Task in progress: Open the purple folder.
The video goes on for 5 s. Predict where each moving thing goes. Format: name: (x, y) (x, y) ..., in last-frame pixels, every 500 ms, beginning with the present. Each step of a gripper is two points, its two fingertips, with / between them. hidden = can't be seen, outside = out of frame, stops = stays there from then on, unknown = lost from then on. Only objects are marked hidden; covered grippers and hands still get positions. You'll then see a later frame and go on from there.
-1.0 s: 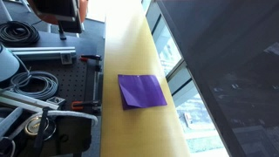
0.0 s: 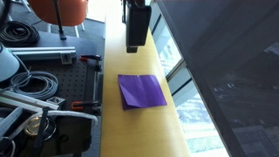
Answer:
purple folder: (142, 91) (142, 91) (142, 91) (142, 91) hidden (142, 91) (142, 91) (142, 90) (143, 90) (154, 94) (161, 93)
gripper: (130, 51)/(125, 24) (137, 77)/(137, 56) (127, 99)/(129, 79) (126, 108)/(127, 89) (130, 113)/(131, 94) (133, 109)/(134, 93) (131, 109)/(132, 94) (131, 103)/(132, 98) (141, 94)/(141, 94) (158, 74)/(158, 73) (165, 61)/(165, 61)

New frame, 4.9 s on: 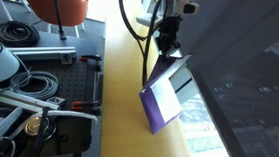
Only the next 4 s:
purple folder: (162, 93) (157, 93) (149, 91) (147, 89) (146, 90) stops
gripper: (165, 62)/(165, 62) (152, 64)/(152, 64) (142, 61)/(142, 61) (140, 59)/(139, 58) (143, 55)/(137, 52) (144, 46)/(136, 38) (133, 68)/(128, 55) (139, 73)/(135, 57) (138, 74)/(133, 58)

